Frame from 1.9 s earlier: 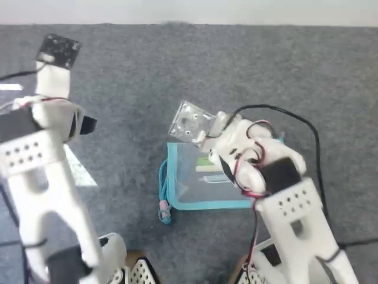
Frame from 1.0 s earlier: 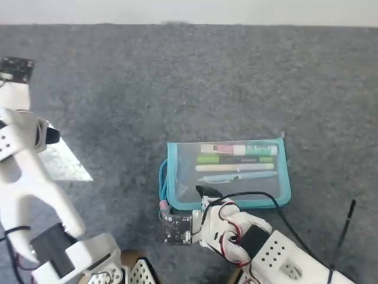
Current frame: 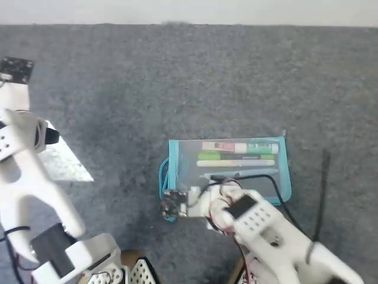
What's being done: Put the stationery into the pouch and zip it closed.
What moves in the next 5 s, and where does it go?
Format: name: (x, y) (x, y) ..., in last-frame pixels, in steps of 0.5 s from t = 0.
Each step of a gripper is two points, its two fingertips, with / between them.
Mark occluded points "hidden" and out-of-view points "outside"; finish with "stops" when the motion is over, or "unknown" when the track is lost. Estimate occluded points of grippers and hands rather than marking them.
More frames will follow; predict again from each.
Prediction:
clear zip pouch with blue trim: (229, 172) (227, 172) (223, 170) (229, 161) (231, 170) (232, 176) (234, 171) (235, 167) (242, 161) (242, 163) (242, 173)
left gripper: (59, 135)/(35, 137) (59, 135)/(35, 137) (59, 135)/(35, 137) (70, 134)/(43, 135) (82, 137)/(55, 137) (92, 141)/(65, 139) (93, 142)/(66, 140) (93, 143)/(66, 140) (93, 143)/(66, 140) (90, 135)/(64, 135) (92, 135)/(63, 133)
right gripper: (210, 176)/(213, 201) (216, 187)/(216, 200) (221, 180)/(220, 188) (228, 165)/(226, 172) (224, 176)/(221, 191) (219, 183)/(216, 205) (210, 176)/(214, 201) (205, 180)/(213, 197) (217, 177)/(219, 187) (221, 166)/(221, 175) (217, 181)/(220, 191)

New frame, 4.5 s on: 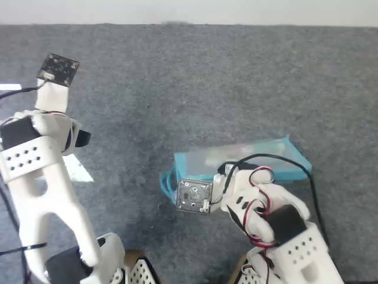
clear zip pouch with blue trim: (242, 163) (242, 173) (242, 184) (243, 188) (245, 185) (248, 180) (254, 167) (260, 154) (261, 152) (263, 149) (264, 149)
right gripper: (221, 166)/(221, 175) (217, 181)/(220, 191) (214, 196)/(219, 208) (217, 202)/(222, 214) (227, 199)/(230, 211) (232, 195)/(234, 209) (240, 178)/(237, 194) (249, 161)/(240, 179) (248, 164)/(243, 187) (252, 157)/(252, 179) (247, 174)/(249, 182)

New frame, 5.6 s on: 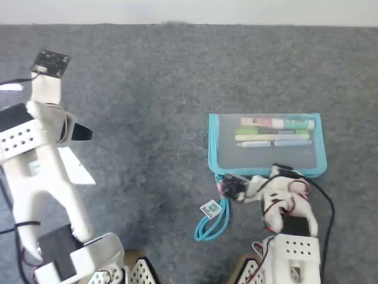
left gripper: (93, 134)/(58, 131) (96, 134)/(61, 130) (102, 146)/(63, 138) (105, 155)/(64, 144) (108, 160)/(68, 149) (119, 168)/(83, 162) (126, 174)/(92, 170) stops
right gripper: (273, 164)/(266, 183) (303, 175)/(285, 183) (312, 169)/(291, 174) (310, 153)/(288, 152) (282, 152)/(264, 166) (253, 151)/(249, 177) (238, 151)/(242, 183) (240, 148)/(243, 181) (242, 143)/(245, 176) (243, 145)/(246, 169) (243, 153)/(245, 162)

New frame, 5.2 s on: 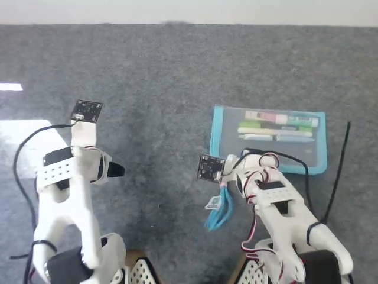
clear zip pouch with blue trim: (268, 140) (272, 135) (276, 138) (276, 135) (275, 122) (276, 124) (276, 126) (263, 124) (217, 141) (220, 146) (223, 162)
left gripper: (125, 171)/(91, 168) (127, 170)/(92, 167) (132, 166)/(96, 160) (132, 166)/(96, 160) (132, 166)/(96, 160) (132, 166)/(96, 160) (132, 166)/(96, 160) (142, 147)/(110, 140) (148, 154)/(108, 133) (176, 142)/(118, 122) (177, 133)/(129, 118)
right gripper: (244, 150)/(246, 159) (258, 137)/(256, 144) (265, 131)/(263, 138) (265, 127)/(265, 133) (265, 106)/(265, 113) (266, 110)/(266, 117) (268, 114)/(267, 120) (260, 112)/(257, 119) (219, 127)/(215, 133) (220, 131)/(216, 138) (221, 146)/(217, 153)

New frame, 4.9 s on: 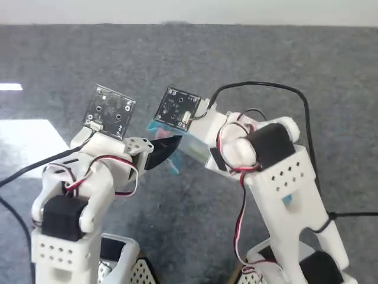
clear zip pouch with blue trim: (223, 162) (223, 163) (236, 167) (223, 161) (216, 159) (216, 164) (222, 169) (229, 175) (237, 177) (235, 184) (238, 163)
left gripper: (182, 136)/(128, 118) (156, 123)/(133, 118) (116, 112)/(109, 112) (124, 116)/(118, 115) (128, 119)/(123, 117) (121, 121)/(115, 119) (122, 136)/(104, 127) (141, 152)/(107, 131) (147, 164)/(114, 131) (159, 172)/(120, 127) (166, 181)/(124, 137)
right gripper: (221, 146)/(217, 153) (221, 147)/(217, 154) (229, 150)/(225, 157) (214, 140)/(210, 148) (206, 140)/(201, 150) (209, 150)/(201, 162) (214, 153)/(208, 163) (221, 159)/(217, 166) (225, 164)/(224, 173) (222, 177)/(224, 188) (231, 155)/(232, 164)

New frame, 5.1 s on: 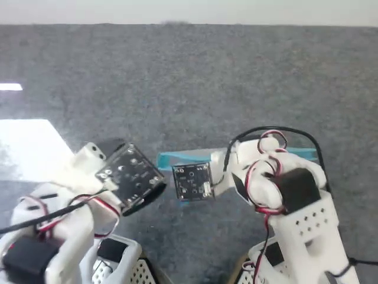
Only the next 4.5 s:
clear zip pouch with blue trim: (240, 157) (239, 156) (240, 163) (242, 167) (242, 169) (235, 169) (229, 169) (227, 169) (227, 169) (236, 176)
left gripper: (167, 184)/(125, 140) (181, 196)/(144, 149) (183, 193)/(155, 158) (171, 167)/(165, 162) (152, 148)/(147, 143) (144, 139)/(139, 135) (136, 130)/(132, 126) (140, 136)/(135, 132) (147, 145)/(142, 141) (156, 146)/(151, 142)
right gripper: (234, 149)/(234, 157) (233, 146)/(234, 154) (229, 151)/(230, 160) (230, 152)/(229, 162) (230, 154)/(227, 164) (223, 155)/(220, 167) (217, 157)/(213, 169) (218, 156)/(214, 168) (221, 155)/(216, 166) (226, 153)/(221, 161)

